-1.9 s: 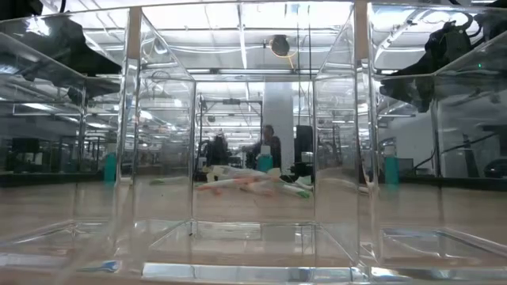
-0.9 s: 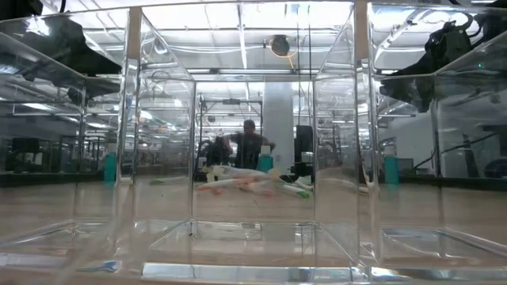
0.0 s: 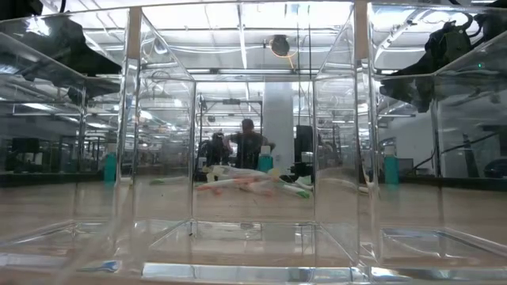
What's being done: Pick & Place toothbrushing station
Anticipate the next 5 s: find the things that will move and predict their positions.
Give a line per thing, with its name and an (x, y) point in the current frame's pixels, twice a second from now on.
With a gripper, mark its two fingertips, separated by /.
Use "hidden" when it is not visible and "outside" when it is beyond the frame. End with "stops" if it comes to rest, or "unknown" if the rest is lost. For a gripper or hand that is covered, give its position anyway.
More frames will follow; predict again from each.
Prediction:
robot's right gripper: (382, 104)/(381, 110) (382, 104)/(381, 110) (382, 104)/(381, 110) (382, 101)/(381, 109) (381, 67)/(379, 82) (376, 74)/(376, 87) (305, 115)/(317, 123) (296, 165)/(313, 168) (293, 185)/(311, 189) stops

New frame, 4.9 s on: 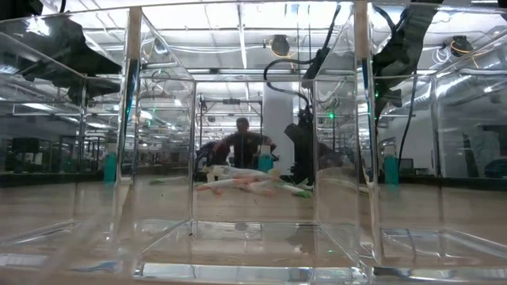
robot's right gripper: (297, 188)/(308, 190) (299, 165)/(309, 168) (356, 125)/(367, 126) (400, 130)/(413, 128) (391, 143)/(403, 140) (386, 149)/(401, 146) (384, 154)/(397, 151) (385, 154)/(395, 152) (386, 153)/(392, 152) (362, 148)/(367, 147) (337, 138)/(342, 139)

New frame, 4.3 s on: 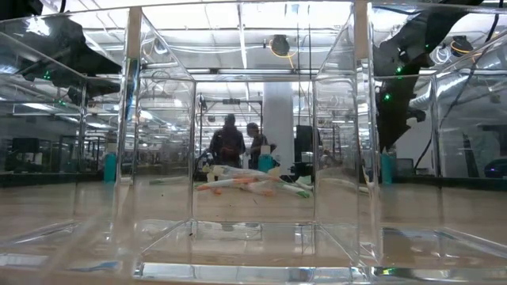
clear three-compartment organizer: (253, 142) (253, 142) (253, 142) (253, 142) (253, 142) (253, 142) (253, 142) (253, 142) (254, 143) (260, 144) (269, 145)
teal mouthwash bottle: (386, 164) hidden hidden (310, 141) (308, 133) (316, 114) (313, 48) (267, 14) hidden (290, 66) (284, 116)
robot's right gripper: (376, 151)/(382, 149) (345, 141)/(350, 142) (331, 135)/(336, 137) (316, 122)/(320, 124) (317, 113)/(320, 117) (331, 98)/(330, 103) (337, 16)/(331, 31) outside outside outside/(280, 12) (300, 73)/(286, 88)

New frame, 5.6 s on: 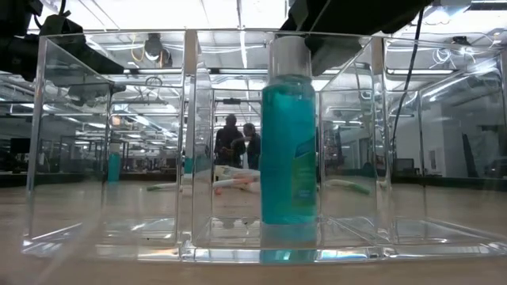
robot's left gripper: (127, 88)/(124, 73) (127, 88)/(124, 73) (127, 88)/(124, 73) (127, 88)/(124, 73) (127, 88)/(124, 73) (127, 88)/(124, 73) (128, 83)/(127, 63) (120, 112)/(132, 95) (107, 117)/(126, 118) (104, 144)/(123, 148) (106, 146)/(122, 149)
robot's right gripper: (304, 68)/(281, 89) (303, 60)/(279, 80) outside/(310, 5) (325, 70)/(326, 76) (339, 106)/(341, 111) (338, 98)/(339, 101) (338, 99)/(340, 102) (338, 100)/(340, 103) (337, 89)/(339, 92) stops

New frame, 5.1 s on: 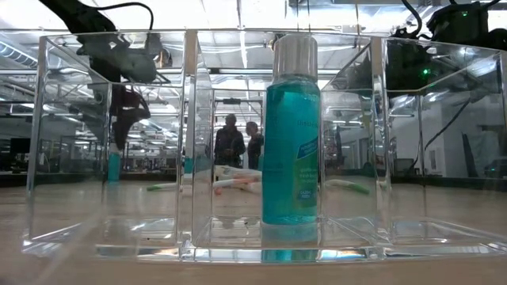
teal mouthwash bottle: (112, 163) (112, 163) (112, 163) (112, 163) (112, 163) (118, 162) (155, 121) (186, 32) (215, 5) (232, 17) (235, 31)
robot's left gripper: (107, 146)/(121, 149) (109, 150)/(118, 151) (113, 151)/(122, 153) (110, 151)/(119, 153) (111, 151)/(118, 153) (121, 149)/(126, 150) (155, 105)/(157, 101) outside outside outside outside
robot's right gripper: (337, 87)/(339, 91) (337, 87)/(339, 91) (337, 87)/(339, 91) (337, 87)/(339, 91) (337, 87)/(339, 91) (337, 87)/(339, 91) (337, 87)/(339, 91) (337, 90)/(339, 94) (338, 101)/(340, 104) stops

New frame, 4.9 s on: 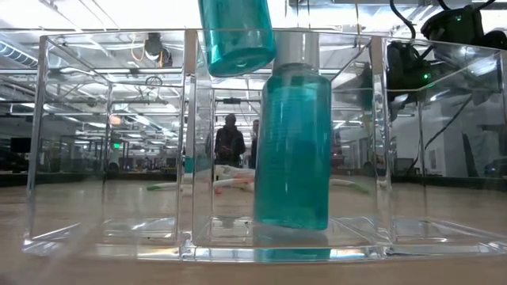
clear three-compartment organizer: (271, 146) (258, 146) (232, 146) (221, 145) (217, 145) stops
teal mouthwash bottle: (294, 133) (280, 132) (264, 135) (258, 136) stops
teal mouthwash bottle: (236, 30) (229, 34) (210, 68) (216, 105) (224, 127) stops
robot's left gripper: outside outside (209, 29)/(190, 15) (217, 42)/(188, 22) outside outside (164, 19)/(159, 10) (156, 50)/(156, 44) (158, 68)/(161, 64) (163, 85)/(166, 82) (163, 84)/(167, 82)
robot's right gripper: (338, 100)/(340, 105) (338, 101)/(340, 105) (338, 102)/(340, 107) (338, 103)/(340, 108) (338, 104)/(340, 108) (339, 106)/(341, 111) (339, 114)/(342, 121) (309, 118)/(318, 124) (272, 142)/(280, 147) (262, 149)/(268, 151) (264, 149)/(267, 150)

